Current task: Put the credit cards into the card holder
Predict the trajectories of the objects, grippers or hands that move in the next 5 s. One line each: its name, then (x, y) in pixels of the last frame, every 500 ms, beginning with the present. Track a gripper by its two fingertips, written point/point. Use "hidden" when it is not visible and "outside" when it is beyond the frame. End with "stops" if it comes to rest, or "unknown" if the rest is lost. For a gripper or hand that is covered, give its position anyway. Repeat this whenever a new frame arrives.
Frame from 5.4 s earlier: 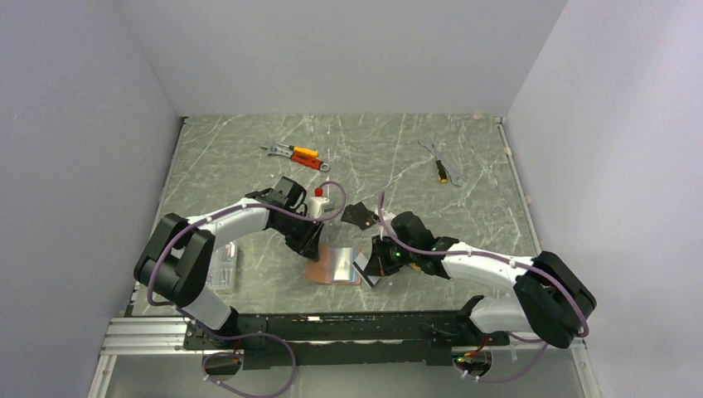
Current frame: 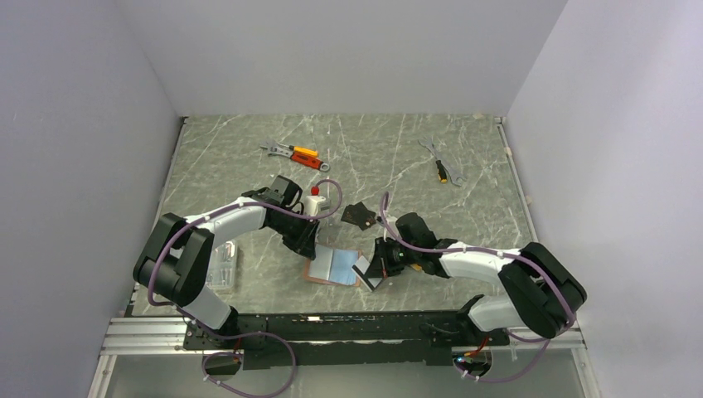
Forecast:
silver card with black stripe: (368, 273) (366, 268) (364, 264) (362, 260) (360, 256) (358, 252) (356, 248) (354, 243) (352, 239) (350, 235) (348, 231)
robot's left gripper: (313, 256)/(315, 257) (313, 256)/(315, 257) (313, 256)/(315, 257) (313, 256)/(315, 257) (313, 256)/(315, 257) (313, 256)/(315, 257) (310, 249)/(316, 252) (306, 247)/(319, 255) (316, 258)/(320, 262) (304, 231)/(318, 245) (302, 201)/(310, 210)
robot's right gripper: (365, 275)/(365, 275) (362, 275)/(362, 275) (363, 276)/(363, 276) (364, 277)/(364, 277) (362, 278)/(362, 278) (357, 270)/(357, 270) (341, 266)/(341, 266) (338, 268)/(338, 268) (345, 275)/(345, 275) (347, 269)/(348, 269) (340, 242)/(340, 242)

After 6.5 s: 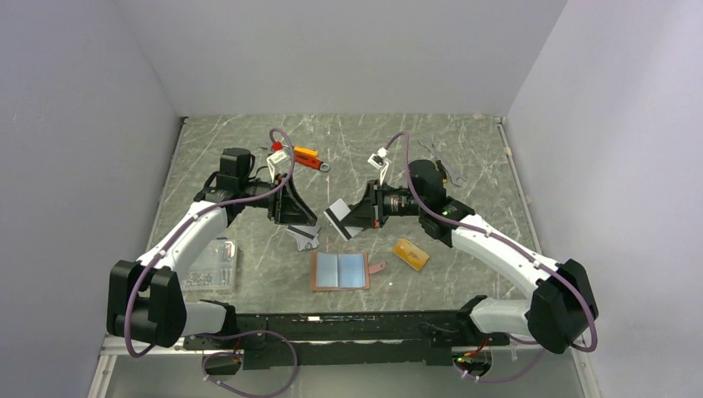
silver card with black stripe: (343, 219) (335, 224) (331, 225) (329, 223) (331, 227) (353, 272) (351, 273) (350, 271) (349, 267) stops
robot's left gripper: (316, 219)/(315, 222) (317, 218)/(316, 222) (317, 221)/(316, 222) (316, 221)/(316, 221) (317, 223)/(316, 225) (314, 242)/(317, 246) (316, 256)/(315, 267) (312, 264)/(308, 275) (313, 270)/(311, 275) (315, 271)/(313, 276) (318, 274)/(316, 278)
robot's right gripper: (341, 222)/(341, 222) (332, 228)/(332, 228) (327, 227)/(327, 227) (325, 220)/(325, 220) (327, 222)/(327, 222) (349, 267)/(349, 267) (348, 271)/(348, 271) (346, 266)/(346, 266) (345, 265)/(345, 265) (345, 262)/(345, 262) (341, 260)/(341, 260)

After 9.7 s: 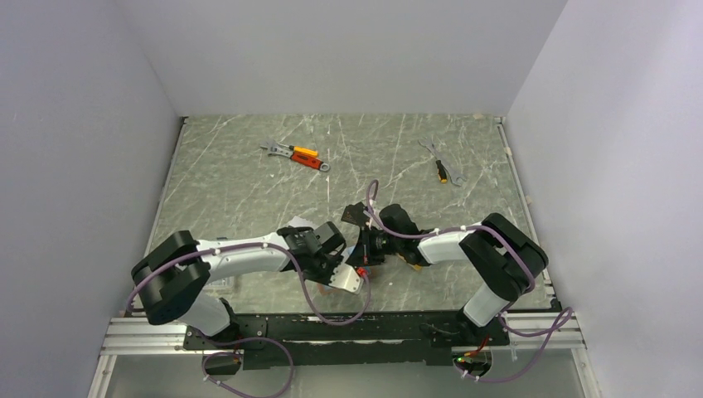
silver card with black stripe: (350, 261) (348, 262) (346, 264) (344, 264) (343, 265) (341, 265) (339, 265) (336, 268) stops
robot's left gripper: (323, 275)/(323, 275) (323, 275)/(323, 275) (323, 275)/(323, 275) (322, 275)/(322, 275) (320, 277)/(320, 277) (320, 276)/(320, 276) (311, 275)/(311, 275) (313, 269)/(313, 269) (307, 269)/(307, 269) (314, 197)/(319, 226) (329, 199)/(339, 221)
robot's right gripper: (346, 265)/(346, 265) (341, 265)/(342, 265) (338, 267)/(341, 267) (345, 267)/(353, 266) (350, 266)/(350, 266) (340, 270)/(340, 270) (343, 269)/(343, 269) (337, 271)/(337, 271) (349, 249)/(352, 249) (369, 201)/(385, 203) (371, 209)/(383, 211)

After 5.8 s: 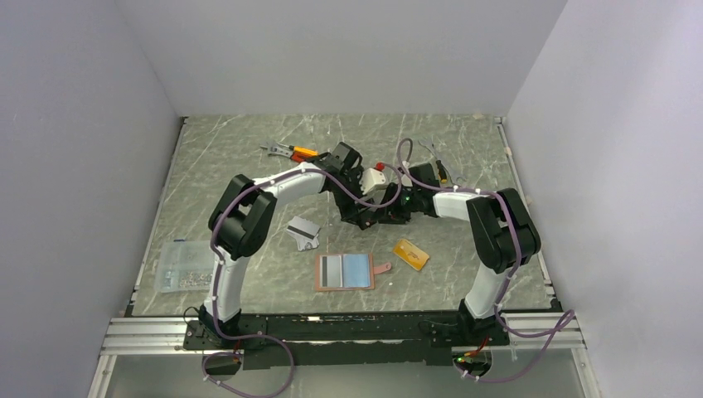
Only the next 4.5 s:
robot's left gripper: (352, 197)/(358, 219) (352, 196)/(357, 216) (357, 199)/(361, 219) (359, 206)/(363, 224) (348, 195)/(354, 213) (341, 212)/(345, 232) (347, 214)/(347, 235) (346, 211)/(346, 232) stops
robot's right gripper: (372, 219)/(378, 221) (370, 222)/(374, 224) (370, 222)/(374, 225) (369, 221)/(374, 225) (376, 215)/(382, 218) (363, 184)/(371, 187) (352, 198)/(359, 200) (352, 210)/(357, 212) (358, 210)/(362, 212) (367, 218)/(372, 222)

